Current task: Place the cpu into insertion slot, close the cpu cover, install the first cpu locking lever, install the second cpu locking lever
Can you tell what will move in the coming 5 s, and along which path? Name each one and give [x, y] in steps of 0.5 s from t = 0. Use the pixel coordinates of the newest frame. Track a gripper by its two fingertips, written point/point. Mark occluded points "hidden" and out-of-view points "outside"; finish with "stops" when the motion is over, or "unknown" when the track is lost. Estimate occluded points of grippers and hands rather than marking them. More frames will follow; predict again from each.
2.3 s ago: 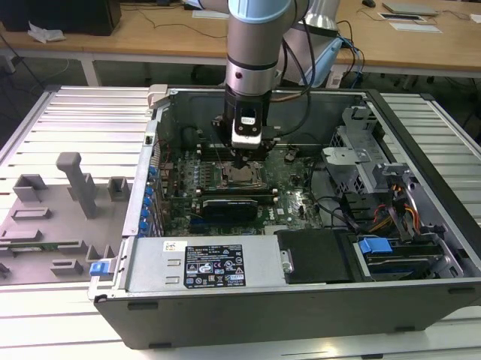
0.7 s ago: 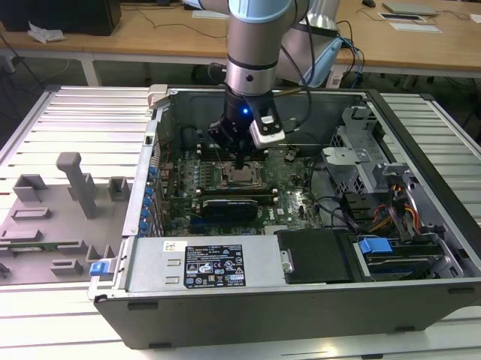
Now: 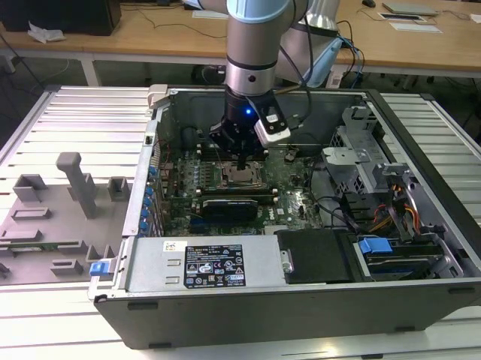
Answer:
first metal cpu locking lever: [255, 175] [255, 175] [255, 175] [255, 175] [252, 176] [248, 177] [245, 179] [243, 181] stops
gripper: [242, 167]/[241, 167] [243, 167]/[243, 167] [244, 167]/[244, 167] [244, 166]/[244, 167] [243, 168]/[243, 168] [238, 170]/[238, 170] [232, 170]/[232, 170] [229, 172]/[229, 172] stops

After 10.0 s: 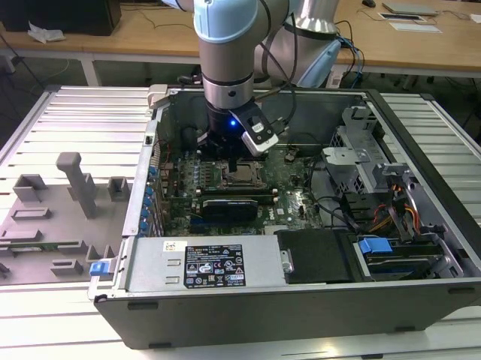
gripper: [233, 169]/[233, 169] [238, 169]/[238, 169] [239, 168]/[239, 168] [240, 164]/[240, 164] [241, 159]/[241, 159] [241, 159]/[241, 159] [241, 159]/[241, 159] [241, 159]/[241, 159] [240, 159]/[240, 159] [237, 159]/[236, 159] [228, 159]/[228, 159]

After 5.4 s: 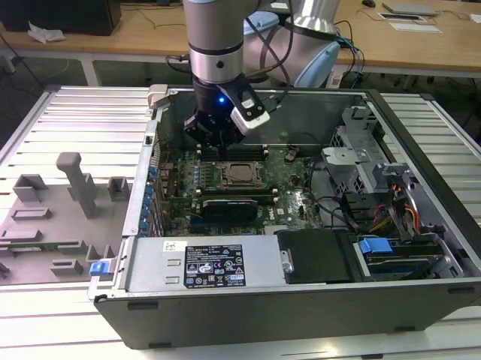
second metal cpu locking lever: [217, 152] [217, 152] [217, 152] [217, 152] [218, 152] [219, 151] [220, 151] [222, 151] [232, 154] [237, 156] [237, 156]
gripper: [223, 158]/[223, 158] [217, 158]/[217, 158] [212, 157]/[212, 157] [210, 152]/[209, 152] [206, 146]/[206, 146] [206, 142]/[205, 142] [210, 142]/[210, 142] [220, 142]/[220, 142] [234, 143]/[234, 143] [241, 143]/[240, 144] [243, 144]/[242, 144]

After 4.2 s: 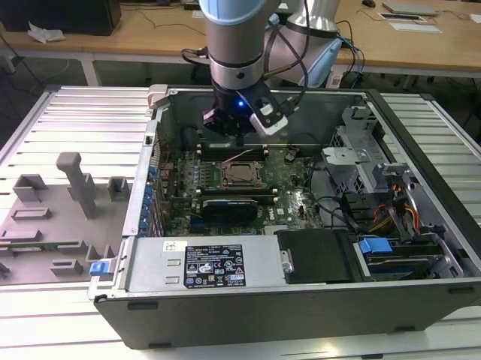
gripper: [239, 143]/[239, 143] [241, 144]/[241, 144] [243, 145]/[243, 145] [242, 149]/[242, 149] [242, 148]/[242, 149] [242, 150]/[242, 150] [242, 151]/[242, 151] [243, 151]/[242, 151] stops

